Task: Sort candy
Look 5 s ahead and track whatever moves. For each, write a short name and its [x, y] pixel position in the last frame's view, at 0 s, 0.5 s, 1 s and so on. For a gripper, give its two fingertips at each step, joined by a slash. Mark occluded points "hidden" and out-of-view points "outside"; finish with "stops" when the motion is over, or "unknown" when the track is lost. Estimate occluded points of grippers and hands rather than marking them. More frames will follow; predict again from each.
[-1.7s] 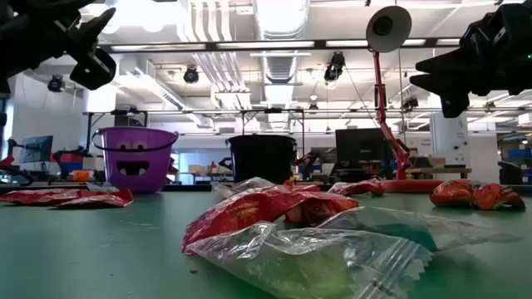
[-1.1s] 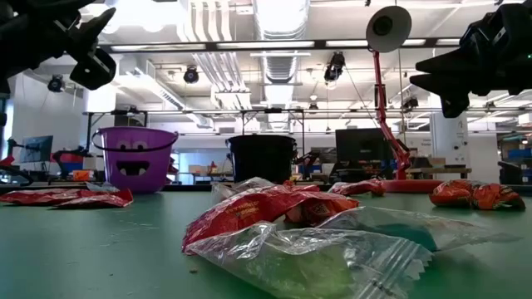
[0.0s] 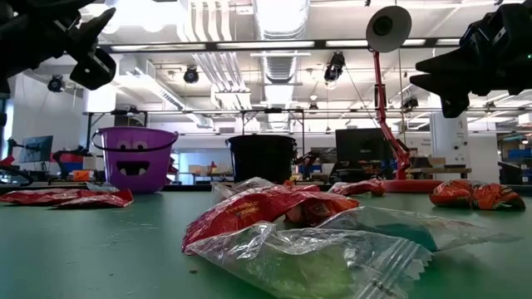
robot's left gripper: [114, 10]/outside [114, 10]/outside [114, 10]/outside [114, 10]/outside [114, 10]/outside [130, 25]/[124, 15] [140, 47]/[139, 40] [142, 60]/[142, 53] [148, 69]/[149, 62] [151, 60]/[152, 53] [144, 44]/[145, 33]
robot's right gripper: [414, 78]/[409, 89] [414, 79]/[409, 89] [414, 77]/[408, 86] [413, 75]/[408, 84] [413, 80]/[408, 89] [411, 104]/[406, 111] [404, 124]/[404, 129] [397, 106]/[398, 114] [396, 108]/[399, 118] stops

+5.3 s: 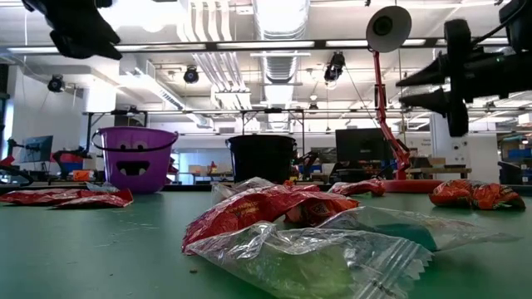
robot's left gripper: [120, 59]/[119, 45] [120, 45]/[116, 26] [90, 30]/[85, 2] [40, 77]/[43, 56] outside outside outside outside outside outside outside
robot's right gripper: [393, 92]/[395, 104] [380, 31]/[380, 45] [351, 13]/[352, 24] [349, 6]/[352, 15] [346, 7]/[350, 16] stops

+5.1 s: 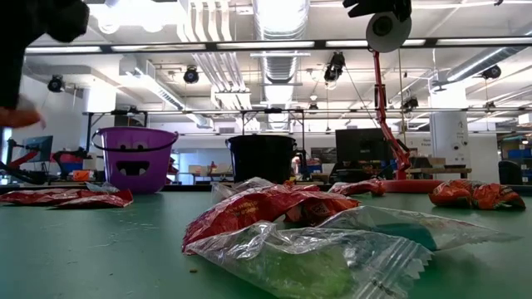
orange wrapped candy: [13, 117] [71, 84] [100, 82] [122, 93] hidden hidden hidden hidden hidden hidden hidden
robot's left gripper: [8, 108]/[8, 108] [83, 79]/[83, 79] [108, 81]/[108, 81] [126, 87]/[126, 87] [137, 111]/[137, 112] [138, 121]/[144, 122] [147, 111]/[150, 110] [148, 82]/[148, 78] [125, 70]/[122, 65] [120, 67]/[117, 62] [120, 67]/[116, 62]
robot's right gripper: [343, 8]/[347, 17] [343, 9]/[346, 18] [343, 9]/[346, 18] [343, 9]/[346, 18] [343, 9]/[347, 18] [343, 10]/[347, 19] [374, 28]/[377, 36] [392, 61]/[399, 68] [434, 107]/[439, 110] [448, 117]/[451, 120] [468, 150]/[471, 151]

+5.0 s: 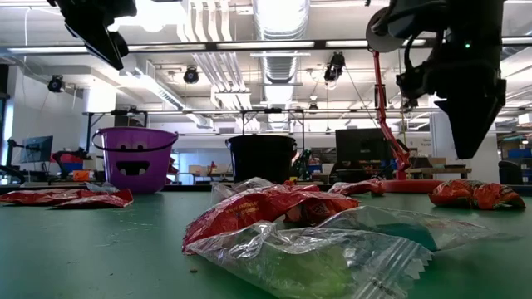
red candy in clear wrapper: [474, 188] [474, 188] [474, 188] [472, 187] [439, 154] [351, 63] [297, 49] [263, 38] [235, 28] [218, 22] [203, 41]
robot's left gripper: [120, 67]/[116, 62] [123, 70]/[120, 65] [125, 74]/[122, 70] [125, 74]/[121, 70] [124, 74]/[121, 70] [158, 65]/[155, 60] [199, 48]/[196, 37] [213, 30]/[208, 14] [217, 25]/[211, 8] [213, 23]/[212, 20] [206, 37]/[206, 37]
robot's right gripper: [468, 150]/[471, 151] [475, 164]/[478, 165] [484, 186]/[488, 185] [492, 198]/[494, 198] [459, 155]/[459, 155] [349, 60]/[349, 61] [298, 48]/[298, 48] [244, 30]/[244, 30] [221, 21]/[222, 22] [220, 18]/[221, 19] [219, 13]/[228, 24]

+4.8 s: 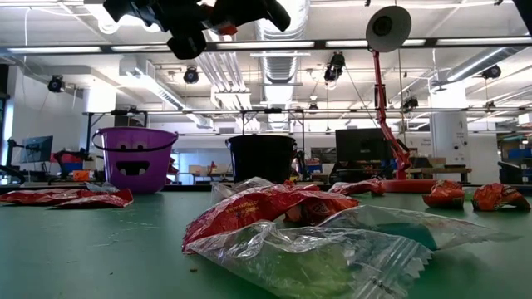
red candy in clear wrapper: [218, 22] [182, 70] [155, 103] [142, 113] hidden hidden hidden hidden hidden hidden hidden
robot's left gripper: [213, 22]/[212, 22] [189, 68]/[189, 68] [154, 98]/[154, 98] [138, 106]/[139, 106] [134, 113]/[138, 115] [132, 102]/[137, 103] stops
robot's right gripper: [217, 14]/[223, 22] [240, 23]/[249, 34] [246, 30]/[254, 39] [253, 42]/[261, 49] [257, 46]/[264, 52] [305, 88]/[312, 89] [330, 135]/[331, 135] [348, 165]/[348, 163] [350, 178]/[350, 175] [354, 195]/[354, 188] [360, 195]/[360, 194]

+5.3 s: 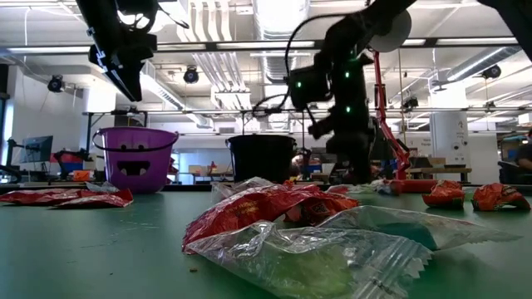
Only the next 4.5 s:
red candy packet: [358, 177] [367, 131] [407, 78] [470, 37] hidden hidden hidden hidden hidden hidden
robot's left gripper: [134, 100]/[139, 100] [135, 100]/[139, 100] [138, 99]/[142, 99] [139, 98]/[142, 99] [139, 98]/[142, 99] [140, 98]/[142, 99] [142, 98]/[144, 98] [146, 93]/[147, 90] [151, 53]/[151, 45] [164, 53]/[161, 41]
robot's right gripper: [362, 172]/[362, 172] [365, 125]/[365, 125] [391, 74]/[391, 74] [469, 16]/[469, 16] outside outside outside outside [448, 39]/[463, 45] [413, 54]/[426, 58]

